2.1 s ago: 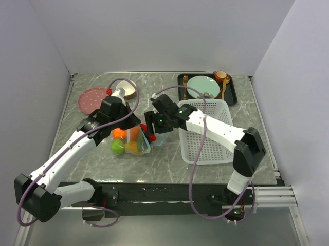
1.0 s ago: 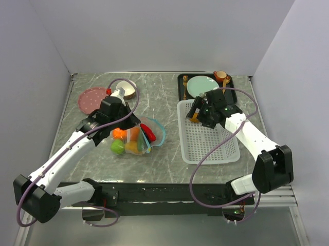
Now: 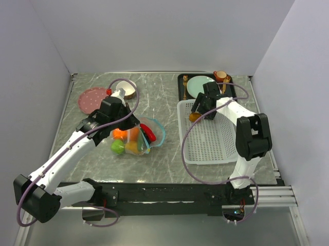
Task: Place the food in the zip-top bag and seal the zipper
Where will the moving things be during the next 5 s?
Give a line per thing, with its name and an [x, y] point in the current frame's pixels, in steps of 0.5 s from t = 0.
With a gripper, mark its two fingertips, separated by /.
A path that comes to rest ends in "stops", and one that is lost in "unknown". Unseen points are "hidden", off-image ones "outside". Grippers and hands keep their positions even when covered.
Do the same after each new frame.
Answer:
brownish-orange round fruit: [194, 117] [195, 118] [194, 120] [192, 121] [190, 122] [190, 122] [189, 122] [190, 122] [188, 119] [171, 127] [153, 129]
robot's right gripper: [193, 112]/[205, 118] [196, 114]/[203, 117] [194, 116]/[204, 120] [191, 117]/[202, 121] [188, 118]/[198, 124] [187, 118]/[197, 123] [187, 120]/[195, 124] [190, 120]/[195, 123] [191, 118]/[196, 120] [171, 126]/[176, 127] [153, 130]/[159, 130]

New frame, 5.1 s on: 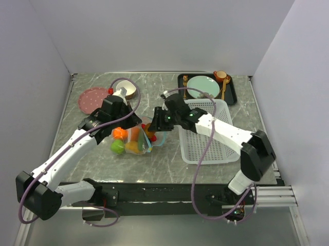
brownish-orange round fruit: [150, 130] [137, 131] [134, 135] [134, 136] [134, 136] [134, 136] [137, 136] [139, 136] [139, 136] [138, 135] hidden
red chili pepper: [149, 133] [148, 133] [147, 133] [147, 133] [147, 133] [147, 131] [146, 128] [146, 124] [146, 122] stops
green round fruit: [118, 147] [117, 147] [117, 147] [117, 147] [117, 147] [118, 147] [122, 146] [125, 146] [125, 146] hidden hidden
robot's left gripper: [141, 121]/[141, 121] [139, 120]/[139, 120] [138, 119]/[138, 119] [138, 119]/[138, 119] [138, 119]/[138, 119] [139, 120]/[139, 120] [151, 124]/[151, 124] [153, 124]/[155, 124] [134, 128]/[144, 124] [139, 150]/[145, 142] [147, 151]/[151, 143]
robot's right gripper: [149, 130]/[155, 130] [137, 128]/[145, 129] [143, 128]/[156, 129] [158, 139]/[167, 141] [161, 139]/[168, 140] [160, 135]/[160, 135] [155, 128]/[155, 128] [154, 127]/[154, 127] [155, 125]/[155, 125] stops

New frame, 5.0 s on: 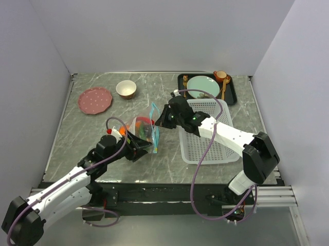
red chili pepper: [145, 120] [146, 120] [146, 120] [147, 121] [147, 123] [147, 123] [147, 124] [147, 125] [149, 125] [150, 126] [151, 127]
robot's left gripper: [147, 151]/[151, 143] [150, 154]/[153, 146] [151, 152]/[153, 146] [150, 148]/[150, 147] [149, 146]/[149, 146] [149, 144]/[149, 144] [151, 143]/[151, 143] [151, 142]/[151, 142] [151, 142]/[151, 142] [150, 145]/[151, 144] [151, 145]/[151, 144]
robot's right gripper: [156, 123]/[156, 123] [157, 123]/[157, 123] [156, 123]/[156, 123] [157, 124]/[157, 124] [158, 124]/[169, 127] [159, 144]/[165, 145] [151, 146]/[154, 147] [151, 146]/[154, 147] [153, 147]/[153, 147] [153, 145]/[153, 145] [153, 144]/[153, 144]

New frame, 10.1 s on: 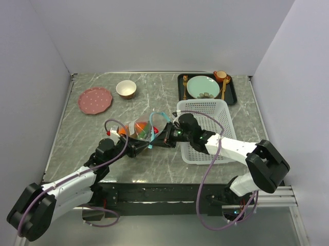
robot's left gripper: [149, 142]/[149, 142] [150, 143]/[150, 143] [150, 143]/[150, 143] [150, 144]/[150, 144] [149, 146]/[149, 146] [147, 149]/[147, 149] [146, 151]/[146, 151] [144, 152]/[144, 152] [143, 153]/[143, 153] [142, 154]/[142, 154] [141, 155]/[141, 155]
robot's right gripper: [151, 143]/[151, 143] [152, 143]/[152, 143] [153, 142]/[153, 142] [153, 141]/[153, 141] [154, 140]/[154, 140] [156, 137]/[156, 137] [159, 136]/[159, 136] [163, 133]/[163, 133] [166, 130]/[166, 130] [166, 127]/[166, 127] [167, 125]/[167, 125]

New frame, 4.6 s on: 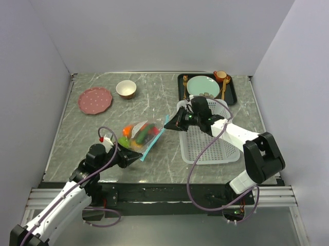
clear zip-top bag with blue zipper: [143, 136] [143, 136] [143, 136] [143, 136] [143, 135] [143, 135] [144, 136] [145, 136] [143, 134] [144, 133] [149, 139]
orange bell pepper: [129, 131] [128, 131] [128, 130] [128, 130] [128, 130] [128, 130] [128, 130] [128, 130] hidden hidden [145, 127]
green cucumber: [144, 134] [143, 133] [143, 133] [143, 133] [142, 132] [143, 132] [144, 133] [144, 133] [144, 130] [147, 129] [153, 135]
robot's left gripper: [141, 154]/[141, 154] [141, 154]/[141, 154] [141, 154]/[141, 154] [141, 154]/[141, 154] [141, 153]/[141, 153] [141, 152]/[141, 152] [143, 154]/[143, 154] [144, 153]/[144, 153] [144, 150]/[144, 150] [137, 134]/[144, 131] [123, 123]/[137, 119]
robot's right gripper: [166, 126]/[166, 126] [167, 122]/[167, 122] [169, 120]/[169, 120] [170, 117]/[170, 117] [169, 114]/[169, 114] [170, 116]/[170, 116] [174, 104]/[179, 112] [169, 112]/[177, 118] [159, 125]/[170, 129] [170, 122]/[185, 127] [200, 111]/[216, 118]

